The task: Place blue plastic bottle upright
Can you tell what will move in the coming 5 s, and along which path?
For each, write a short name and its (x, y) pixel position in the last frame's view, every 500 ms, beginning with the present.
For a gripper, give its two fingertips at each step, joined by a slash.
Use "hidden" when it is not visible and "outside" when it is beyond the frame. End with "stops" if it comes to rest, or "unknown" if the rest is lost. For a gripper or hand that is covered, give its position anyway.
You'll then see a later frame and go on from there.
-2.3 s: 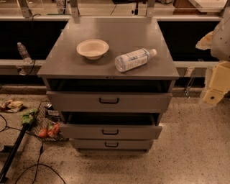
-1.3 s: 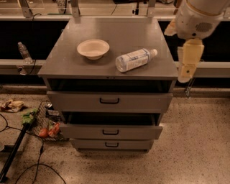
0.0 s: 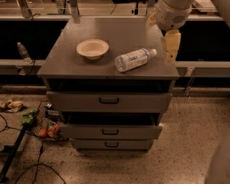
clear plastic bottle with blue and white label: (135, 60) (135, 60) (135, 60) (135, 60) (135, 58) (136, 51) (139, 39) (141, 29) (144, 28) (143, 33) (139, 28)
robot gripper with yellow fingers: (169, 63)/(147, 25) (161, 62)/(139, 29) (153, 64)/(131, 36) (149, 66)/(128, 43) (145, 64)/(130, 47) (144, 57)/(134, 44) (149, 46)/(137, 30) (151, 36)/(140, 18) (153, 36)/(141, 17) (152, 38)/(137, 23) (147, 31)/(130, 20)

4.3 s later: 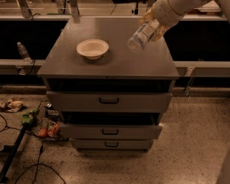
clear plastic bottle with blue and white label: (144, 35) (140, 30) (138, 26) (137, 22) (135, 20) (133, 21) (130, 21) (129, 20) (133, 23) (137, 26) (138, 30)
robot gripper with yellow fingers: (154, 40)/(139, 24) (149, 33)/(132, 21) (145, 28)/(129, 19) (141, 24)/(128, 17) (133, 17)/(126, 17) (129, 16)/(123, 18) (126, 15)/(121, 19) (125, 15)/(121, 21) (129, 18)/(124, 25) (133, 22)/(129, 29) (134, 26)/(130, 33)

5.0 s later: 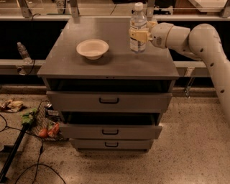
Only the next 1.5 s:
clear plastic bottle with blue and white label: (138, 30) (136, 35) stops
robot gripper with yellow fingers: (134, 26)/(130, 33) (133, 30)/(128, 38) (137, 27)/(125, 44) (160, 24)/(136, 44)

